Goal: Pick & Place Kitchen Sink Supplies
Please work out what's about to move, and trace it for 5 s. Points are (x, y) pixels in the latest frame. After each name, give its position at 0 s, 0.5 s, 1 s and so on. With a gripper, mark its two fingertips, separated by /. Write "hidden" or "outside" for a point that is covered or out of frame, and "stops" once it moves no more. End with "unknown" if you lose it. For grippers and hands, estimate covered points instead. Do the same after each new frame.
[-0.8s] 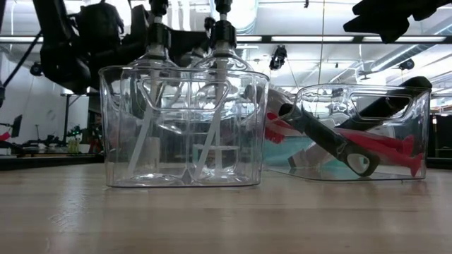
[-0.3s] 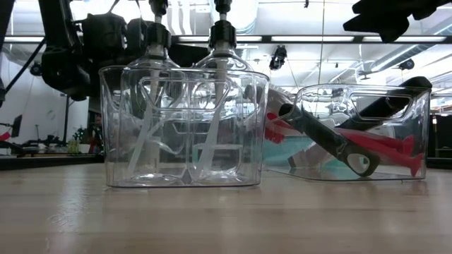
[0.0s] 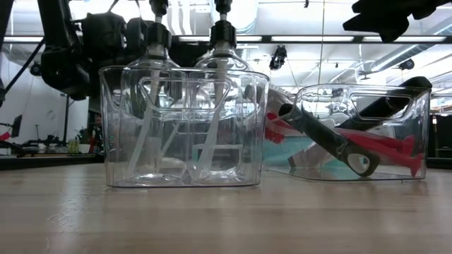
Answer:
robot's left gripper: (211, 59)/(206, 48) (200, 61)/(193, 48) (191, 46)/(182, 26) (170, 11)/outside (146, 22)/(146, 21) (130, 39)/(130, 39) (115, 30)/(115, 30) (106, 41)/(106, 41) (112, 44)/(112, 44) stops
robot's right gripper: (352, 12)/(344, 28) (352, 11)/(343, 27) (351, 7)/(343, 24) (346, 13)/(342, 23) (342, 28)/(342, 28) (360, 39)/(360, 40) (374, 49)/(374, 49) (375, 68)/(375, 68) stops

